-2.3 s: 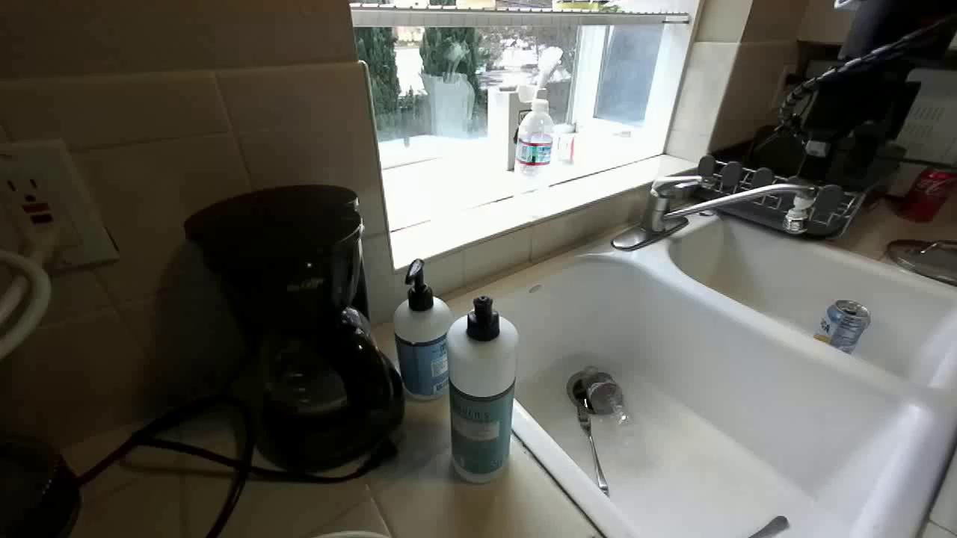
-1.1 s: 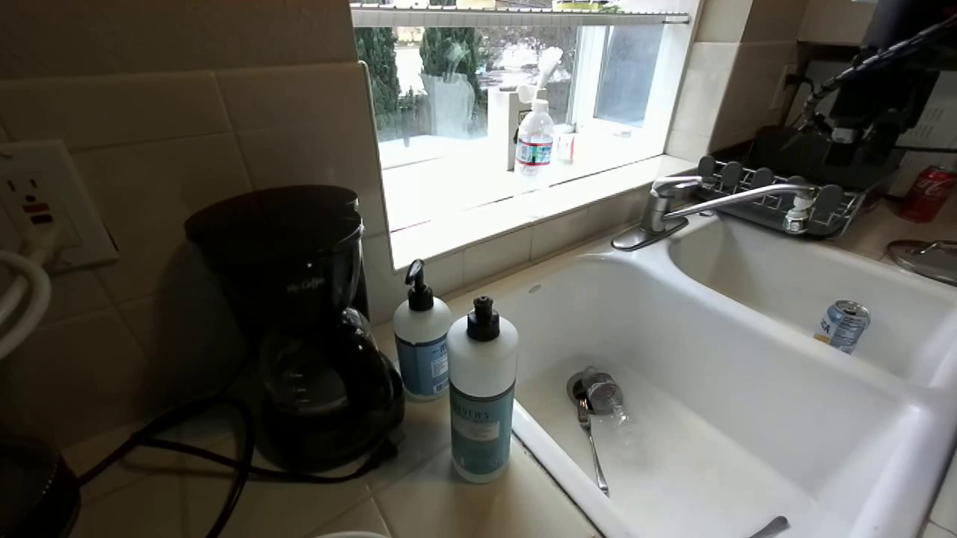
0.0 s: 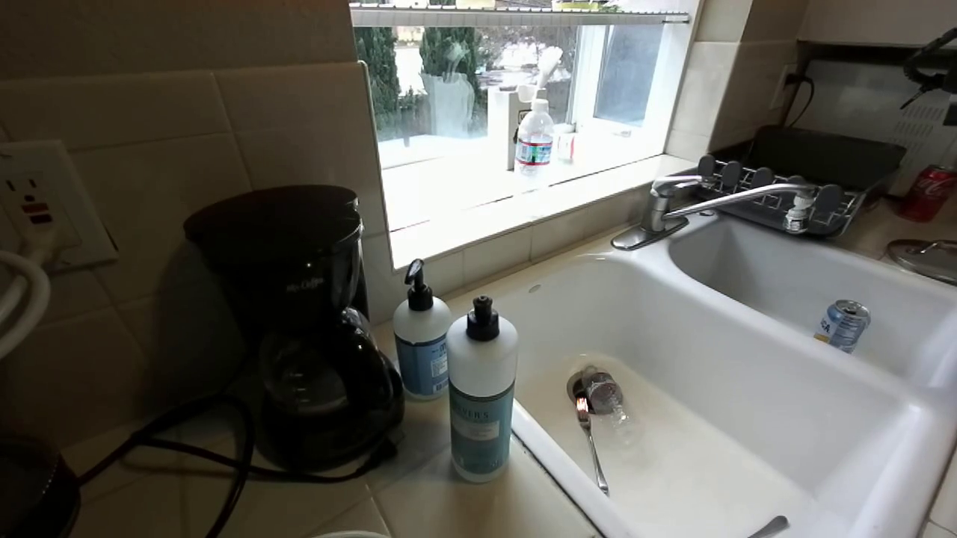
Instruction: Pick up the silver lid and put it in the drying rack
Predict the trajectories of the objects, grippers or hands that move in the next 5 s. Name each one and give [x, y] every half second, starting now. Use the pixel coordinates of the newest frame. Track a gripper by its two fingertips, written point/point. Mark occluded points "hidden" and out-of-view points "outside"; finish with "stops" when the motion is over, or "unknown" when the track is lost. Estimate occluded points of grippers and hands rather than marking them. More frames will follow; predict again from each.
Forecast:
black robot gripper: outside outside outside outside outside outside outside [920, 214]/[956, 229] [909, 221]/[956, 238] [901, 233]/[956, 249] [909, 242]/[952, 253]

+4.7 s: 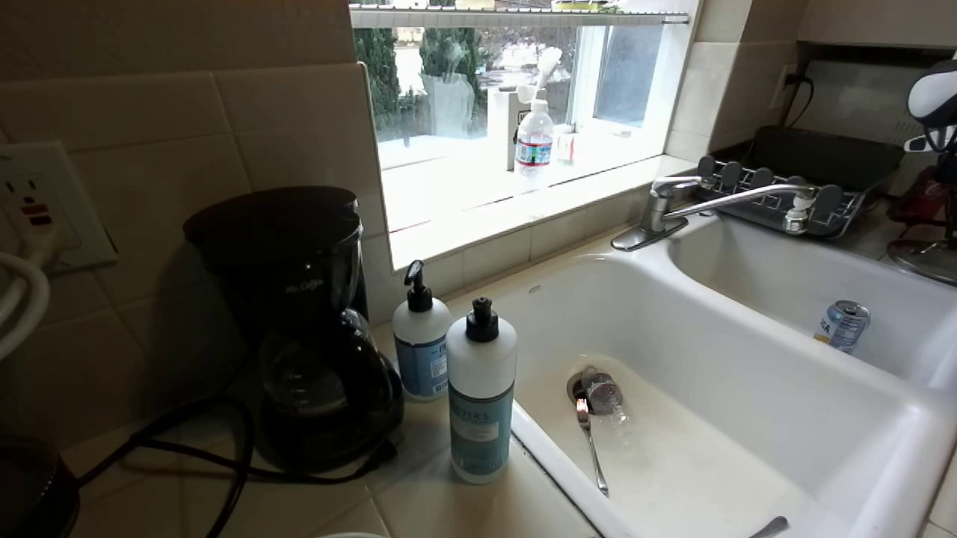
silver-rimmed glass lid: [933, 262] [938, 263] [938, 263] [938, 253] [953, 234] [951, 200] [947, 163] [905, 144] [864, 125] [824, 109] [809, 129]
black robot gripper: [900, 239]/[956, 254] [916, 244]/[948, 253] [927, 247]/[942, 253] [927, 238]/[942, 244] [948, 219]/[955, 225] [949, 185]/[956, 191] [947, 149]/[956, 154] [905, 131]/[916, 136] [863, 112]/[874, 117] [823, 95]/[835, 101] [808, 112]/[818, 120]

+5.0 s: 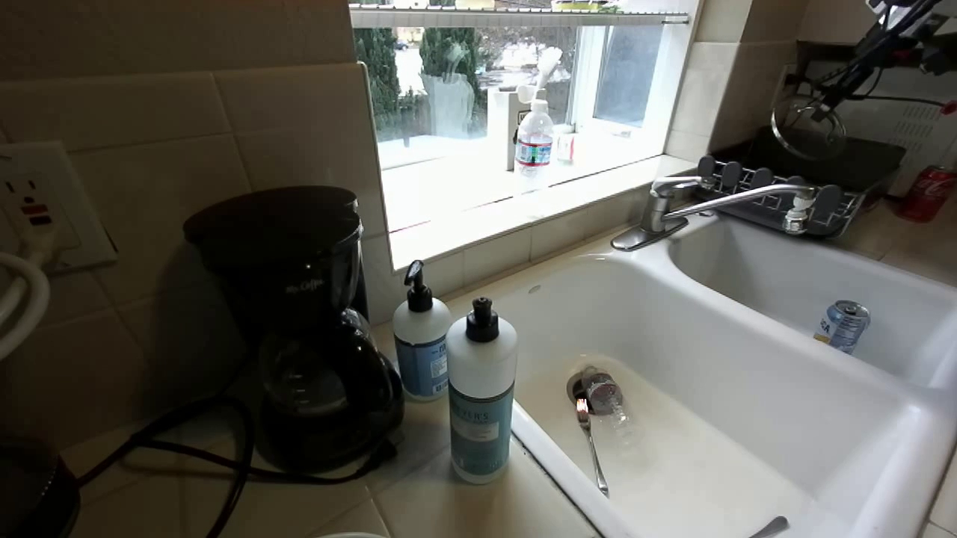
silver-rimmed glass lid: [809, 129] [798, 144] [790, 145] [774, 144] [761, 145] [761, 155] stops
black robot gripper: [808, 112]/[818, 120] [799, 125]/[810, 134] [795, 127]/[804, 136] [777, 127]/[785, 136] [758, 128]/[763, 137] [752, 143]/[757, 151] [746, 141]/[751, 149] [743, 137]/[747, 146] [740, 139]/[745, 149] [738, 143]/[744, 154] [736, 147]/[742, 160]

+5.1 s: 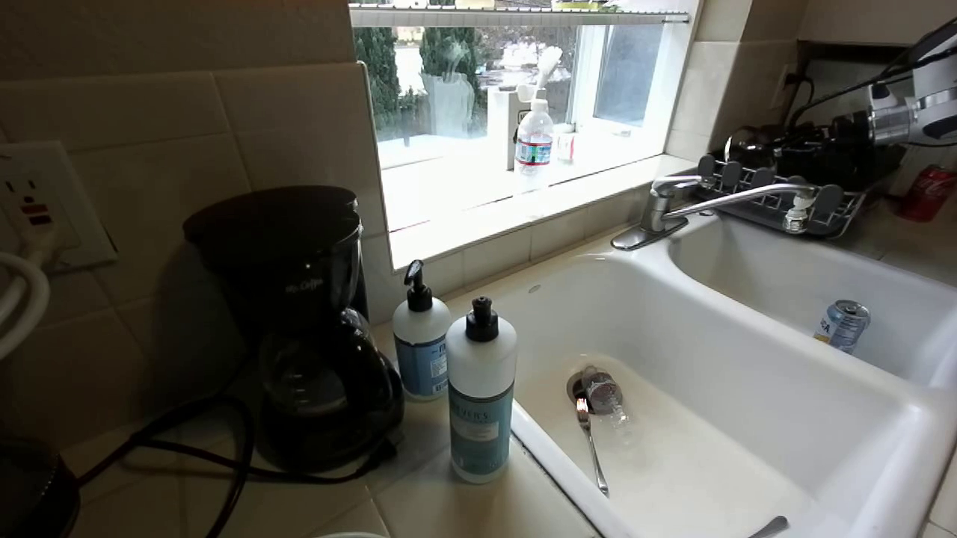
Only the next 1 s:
black robot gripper: [736, 148]/[742, 161] [781, 114]/[791, 133] [827, 81]/[840, 105]

